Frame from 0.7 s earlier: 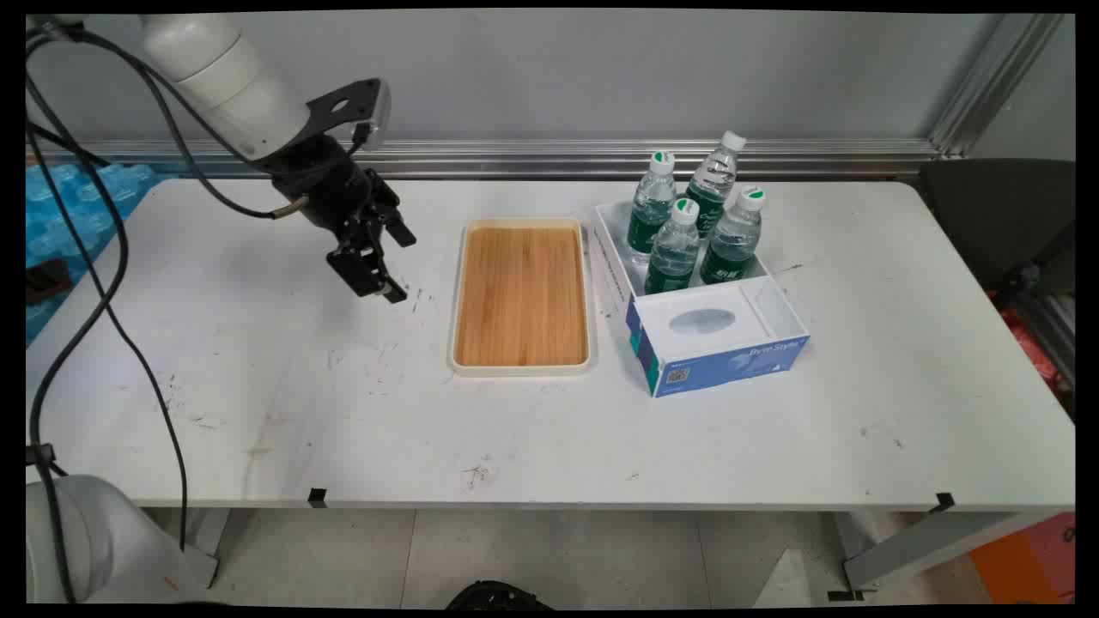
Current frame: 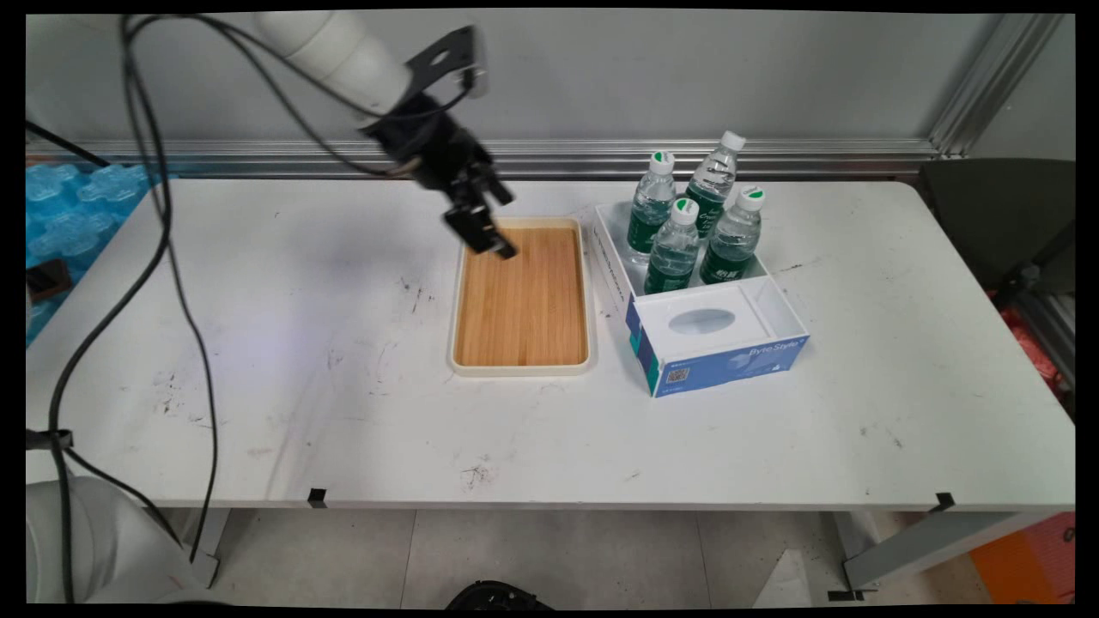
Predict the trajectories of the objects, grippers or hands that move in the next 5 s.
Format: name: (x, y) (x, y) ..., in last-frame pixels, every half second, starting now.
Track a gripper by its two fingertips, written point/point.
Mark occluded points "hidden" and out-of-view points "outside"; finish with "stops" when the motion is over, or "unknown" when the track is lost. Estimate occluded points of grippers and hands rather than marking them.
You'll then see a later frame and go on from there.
water bottle with green label: (671, 259) (671, 259) (671, 259) (671, 259) (671, 258) (673, 258) (673, 244) (664, 224) (620, 223) (568, 231) (553, 244)
black robot gripper: (510, 254)/(508, 201) (577, 248)/(574, 196) (644, 242)/(639, 191) (676, 253)/(667, 203) (687, 257)/(678, 211) (690, 256)/(682, 221) (689, 240)/(682, 210) (683, 218)/(675, 189) (639, 218)/(632, 187) (584, 229)/(579, 197) (565, 242)/(561, 209)

